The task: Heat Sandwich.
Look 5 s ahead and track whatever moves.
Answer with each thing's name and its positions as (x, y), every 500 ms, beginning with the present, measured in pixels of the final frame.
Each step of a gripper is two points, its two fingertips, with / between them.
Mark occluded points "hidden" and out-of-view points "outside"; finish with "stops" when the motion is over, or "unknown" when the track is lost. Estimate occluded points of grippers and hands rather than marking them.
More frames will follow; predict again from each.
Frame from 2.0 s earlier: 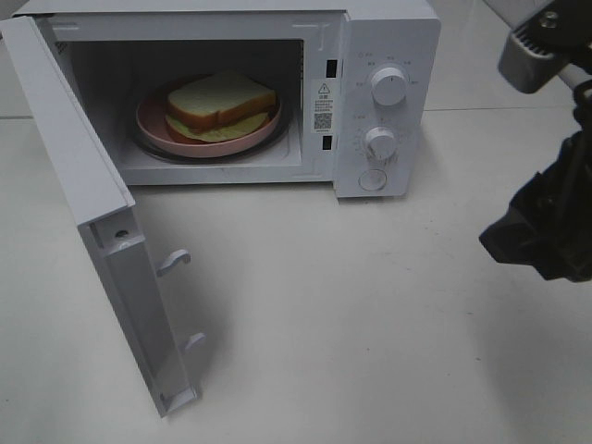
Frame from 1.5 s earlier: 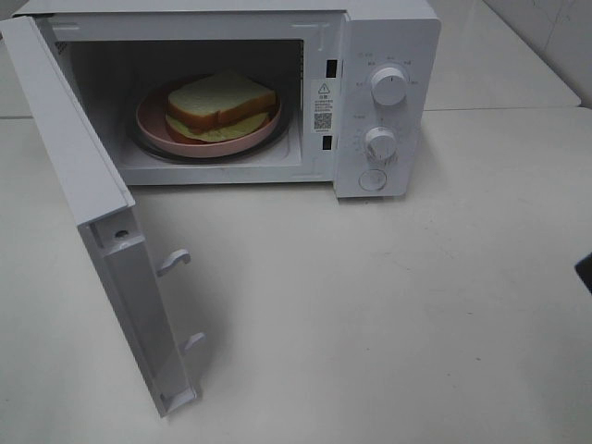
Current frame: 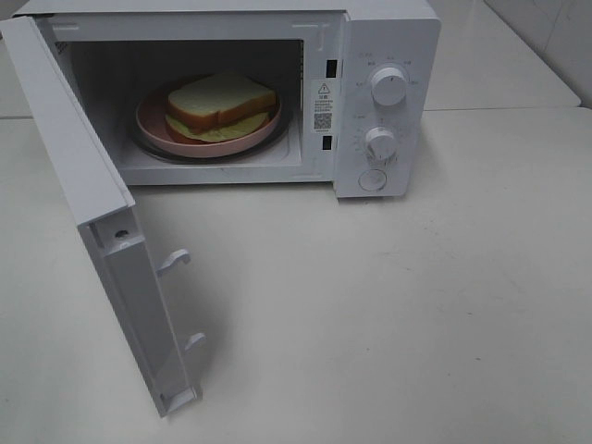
white microwave door: (92, 205) (92, 205) (92, 205) (92, 205) (92, 205) (92, 205) (92, 205) (92, 205) (92, 205) (98, 203) (128, 194)
left gripper: outside outside outside outside outside outside outside outside outside (22, 158)/(28, 166) (68, 146)/(73, 153)

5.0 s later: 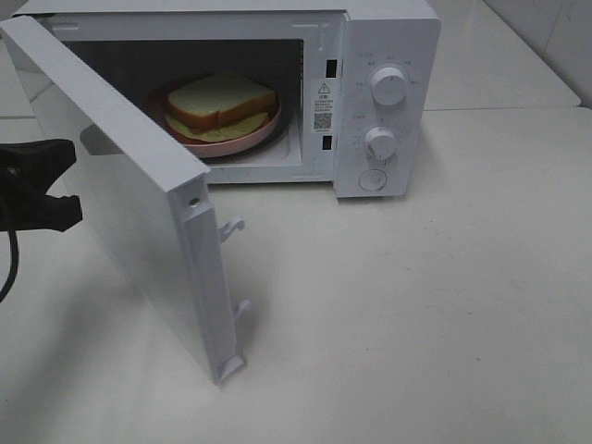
white microwave door: (128, 194) (165, 169) (185, 138) (190, 117) (190, 110) stops
left gripper: (68, 146)/(73, 153) (125, 136)/(130, 142) (182, 101)/(189, 107) (217, 75)/(225, 80) (269, 69)/(277, 73) (243, 90)/(251, 93) (200, 163)/(209, 164) (158, 237)/(167, 234) outside outside outside

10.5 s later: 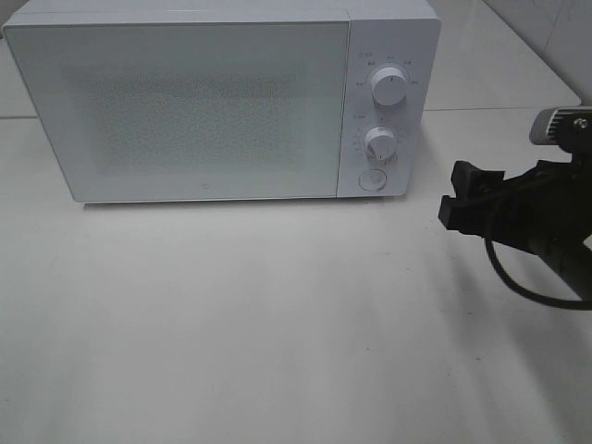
right gripper: (459, 168)/(540, 167) (401, 176)/(480, 175) (364, 174)/(437, 174) (355, 166)/(421, 166) (355, 152)/(415, 152) (352, 144)/(408, 144) (353, 139)/(407, 139) (352, 143)/(407, 143) (353, 143)/(401, 143) (362, 142)/(395, 142) (367, 136)/(393, 148)

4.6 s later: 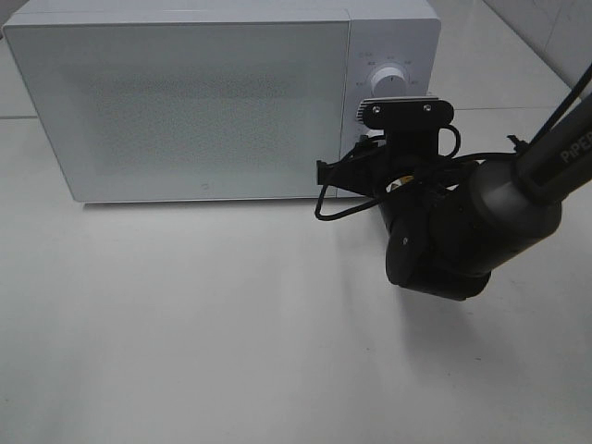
right gripper: (364, 142)/(394, 142) (368, 135)/(393, 150) (375, 130)/(386, 156) (379, 130)/(381, 157) (382, 129)/(378, 158) (380, 127)/(381, 162) (377, 125)/(385, 166) (356, 143)/(376, 170) (331, 192)/(346, 160) (394, 209)/(387, 180) (493, 219)/(484, 195)

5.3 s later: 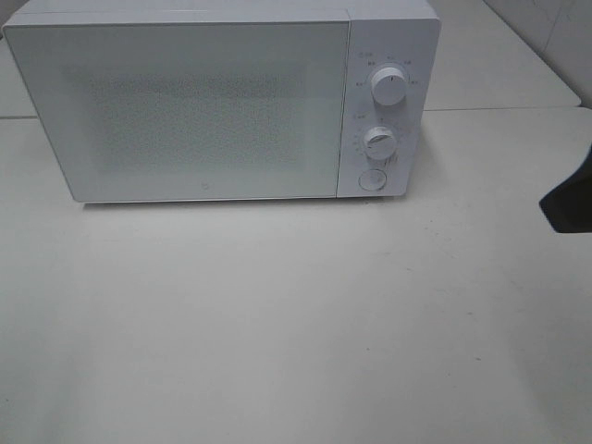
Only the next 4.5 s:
right gripper: (552, 225)/(542, 203) outside outside outside outside outside outside outside (582, 85)/(590, 88) (545, 115)/(590, 120)

